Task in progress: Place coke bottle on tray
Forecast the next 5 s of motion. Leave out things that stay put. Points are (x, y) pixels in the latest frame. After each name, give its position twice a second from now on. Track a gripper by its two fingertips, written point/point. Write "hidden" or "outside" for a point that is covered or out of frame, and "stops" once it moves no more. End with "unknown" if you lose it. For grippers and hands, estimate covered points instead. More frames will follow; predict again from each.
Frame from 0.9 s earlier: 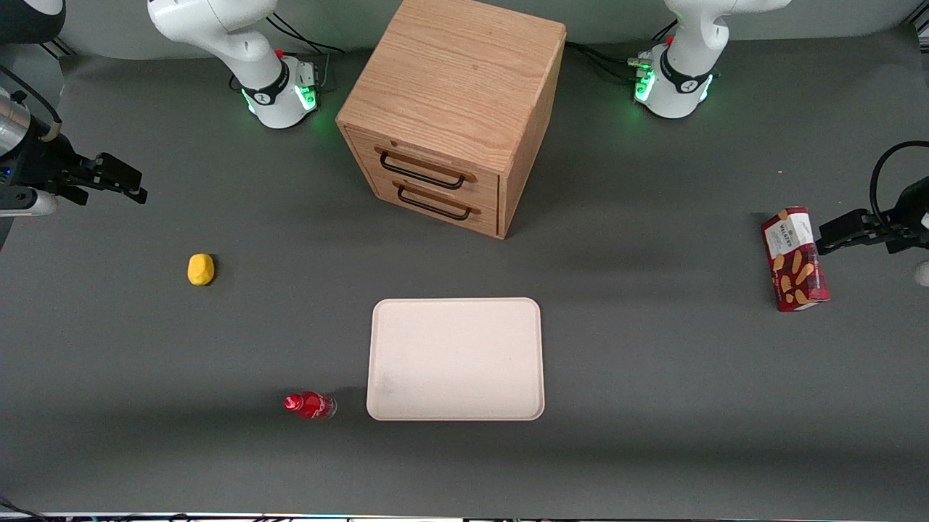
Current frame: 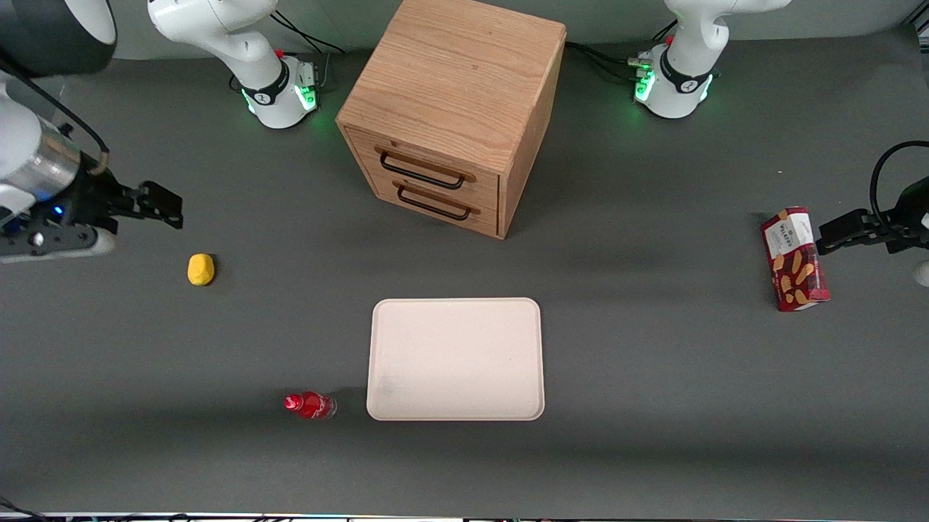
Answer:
red coke bottle: (311, 405) (311, 405) (311, 405) (311, 405) (311, 405) (311, 405) (311, 405) (297, 387) (283, 355) (315, 353) (371, 375)
gripper: (121, 230)/(181, 225) (185, 303)/(241, 296) (242, 367)/(293, 359) (264, 400)/(312, 391) (272, 404)/(318, 395) (279, 405)/(315, 398) (292, 404)/(307, 401) (284, 395)/(300, 392) (239, 344)/(257, 339) (291, 345)/(309, 338) (346, 376)/(362, 369)

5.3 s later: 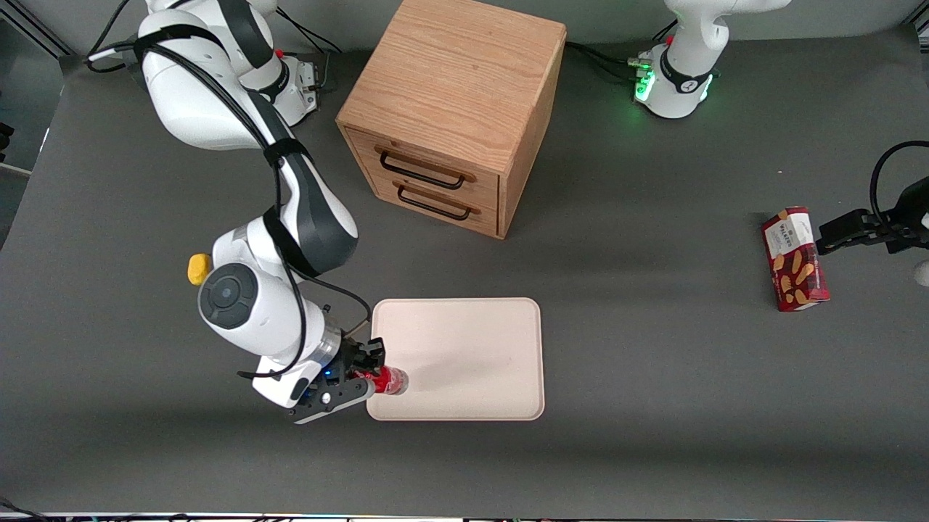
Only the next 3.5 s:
gripper: (361, 378)/(376, 372) (363, 377)/(378, 372) (364, 381)/(379, 376) (351, 394)/(394, 380) (343, 394)/(388, 380) (246, 344)/(299, 334) (137, 221)/(185, 223) (106, 175)/(156, 179)

